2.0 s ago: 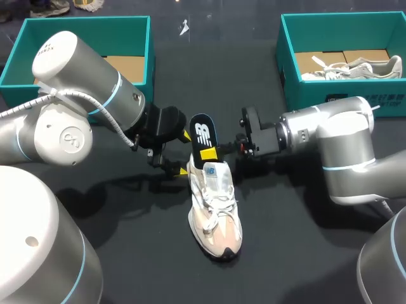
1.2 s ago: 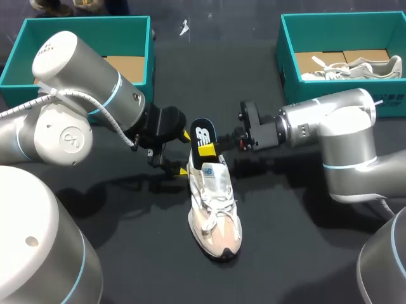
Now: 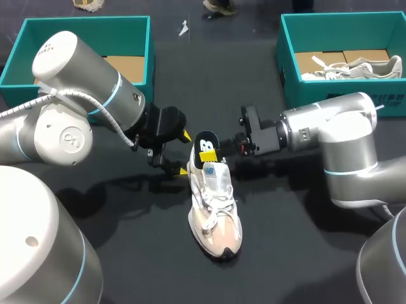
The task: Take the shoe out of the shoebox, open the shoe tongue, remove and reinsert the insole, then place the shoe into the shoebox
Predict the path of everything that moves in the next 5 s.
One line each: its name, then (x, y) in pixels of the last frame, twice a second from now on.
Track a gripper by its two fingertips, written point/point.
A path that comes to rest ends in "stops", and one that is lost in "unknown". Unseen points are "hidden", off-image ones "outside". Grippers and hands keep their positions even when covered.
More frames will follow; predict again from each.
black insole: (211, 187) (212, 192) (212, 193) (213, 194) (213, 197) stops
robot's left gripper: (187, 144)/(185, 173) (187, 144)/(185, 173) (187, 144)/(185, 173) (187, 144)/(185, 173) (187, 144)/(184, 173) (186, 143)/(183, 172) (179, 141)/(175, 171) (176, 140)/(171, 170) (158, 137)/(152, 166) (145, 135)/(136, 164) (134, 135)/(121, 164)
robot's right gripper: (199, 157)/(199, 152) (199, 151)/(199, 150) (202, 160)/(202, 158) (199, 150)/(199, 145) (199, 153)/(199, 153) (204, 155)/(204, 150) (206, 148)/(207, 144) (208, 149)/(209, 145) (209, 149)/(209, 145) (224, 147)/(226, 142) (240, 144)/(244, 138)

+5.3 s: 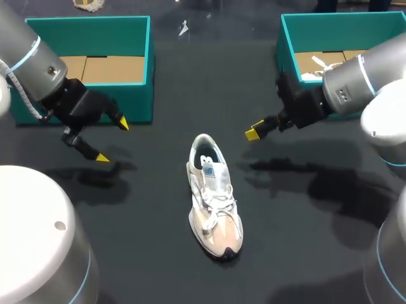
robot's left gripper: (123, 131)/(106, 160) (106, 125)/(85, 152) (95, 121)/(71, 147) stops
robot's right gripper: (247, 137)/(252, 132) (248, 133)/(256, 128) (241, 135)/(248, 133) (225, 137)/(225, 137) (221, 140)/(221, 140) (220, 142)/(221, 142) (209, 147)/(209, 147) (208, 154)/(208, 154) (215, 159)/(215, 159) (222, 160)/(222, 160) (215, 168)/(215, 168)

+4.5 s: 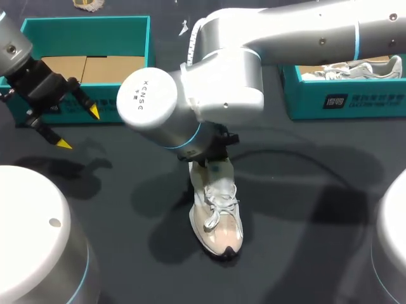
robot's right gripper: (222, 160)/(222, 160) (215, 168)/(215, 168) (214, 161)/(214, 161) (214, 171)/(214, 171) (206, 164)/(206, 164) (211, 170)/(211, 170) (211, 166)/(212, 166) (203, 171)/(216, 167) (192, 175)/(224, 168) (191, 173)/(224, 165) (192, 163)/(226, 155)

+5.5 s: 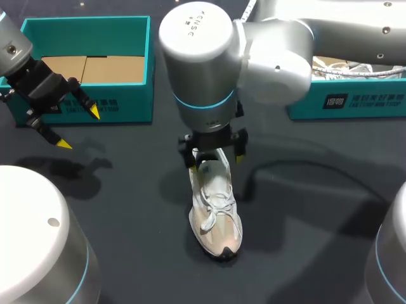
robot's right gripper: (196, 170)/(232, 161) (212, 186)/(230, 182) (209, 190)/(224, 187) (211, 180)/(221, 178) (208, 179)/(219, 176) (205, 175)/(214, 172) (205, 163)/(220, 151) (208, 159)/(220, 131) (207, 155)/(210, 124) (201, 152)/(198, 123) (207, 153)/(203, 128)

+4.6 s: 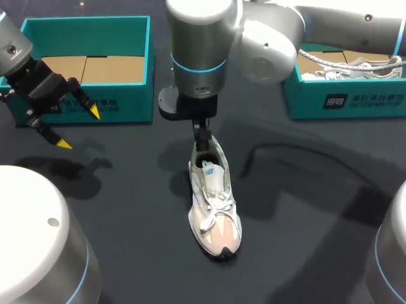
white and peach sneaker: (214, 198) (214, 198) (214, 198) (214, 197) (215, 195) (220, 181) (233, 157) (248, 132) (271, 101) (277, 90) (293, 70)
black insole: (214, 202) (214, 202) (214, 202) (214, 201) (215, 198) (220, 185) (233, 161) (248, 136) (270, 105) (277, 94) (292, 73)
robot's right gripper: (202, 151)/(198, 122) (207, 152)/(203, 130) (207, 155)/(204, 136) (205, 156)/(203, 143) (204, 154)/(203, 149) (212, 140)/(211, 135) (224, 114)/(224, 109) (234, 94)/(233, 89) (263, 53)/(262, 47) (265, 50)/(264, 45) (283, 24)/(282, 19)

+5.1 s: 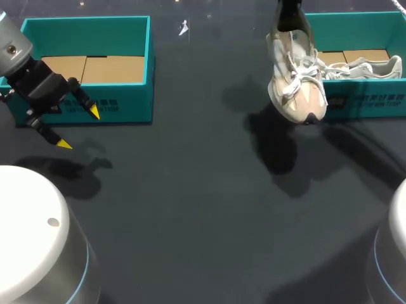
white and peach sneaker: (296, 65) (298, 62) (304, 58) (326, 34) (325, 31) (360, 11) (362, 5) (373, 1) (365, 1) (362, 1) (361, 0)
black insole: (296, 68) (297, 66) (303, 61) (325, 38) (324, 35) hidden hidden hidden hidden hidden hidden
robot's right gripper: (284, 24)/(283, 18) (283, 24)/(282, 18) (291, 17)/(290, 11) (314, 2)/outside outside outside outside outside outside outside outside

